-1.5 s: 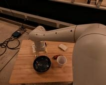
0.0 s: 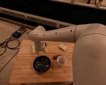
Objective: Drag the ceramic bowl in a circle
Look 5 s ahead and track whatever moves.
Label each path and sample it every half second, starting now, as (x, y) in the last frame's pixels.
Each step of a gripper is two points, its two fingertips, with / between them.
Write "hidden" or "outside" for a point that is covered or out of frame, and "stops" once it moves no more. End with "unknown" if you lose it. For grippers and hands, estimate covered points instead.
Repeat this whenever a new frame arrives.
black ceramic bowl: (42, 64) (42, 64) (42, 64) (42, 64) (42, 64) (42, 64) (43, 65) (43, 65) (44, 64) (42, 64) (35, 67)
robot's right gripper: (37, 56)/(48, 55) (37, 56)/(48, 55) (37, 56)/(48, 55) (37, 58)/(48, 57) (34, 64)/(44, 63) (30, 68)/(40, 66) (29, 70)/(38, 67) (32, 70)/(37, 68) (36, 68)/(37, 68) (34, 65)/(34, 64) (24, 70)/(25, 69)

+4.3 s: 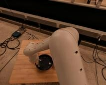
black ceramic bowl: (44, 63) (38, 66) (34, 69) (42, 70) (46, 65) (42, 62) (42, 66) (41, 71) (41, 68) (40, 64) (40, 60)
robot's right gripper: (36, 66)/(37, 65) (28, 66)/(29, 66) (23, 74)/(24, 74) (33, 75)/(34, 75) (39, 67)/(40, 67) (31, 65)/(31, 65) (24, 73)/(25, 73) (29, 78)/(30, 78) (39, 70)/(40, 70) (35, 65)/(36, 65) (31, 66)/(34, 65)

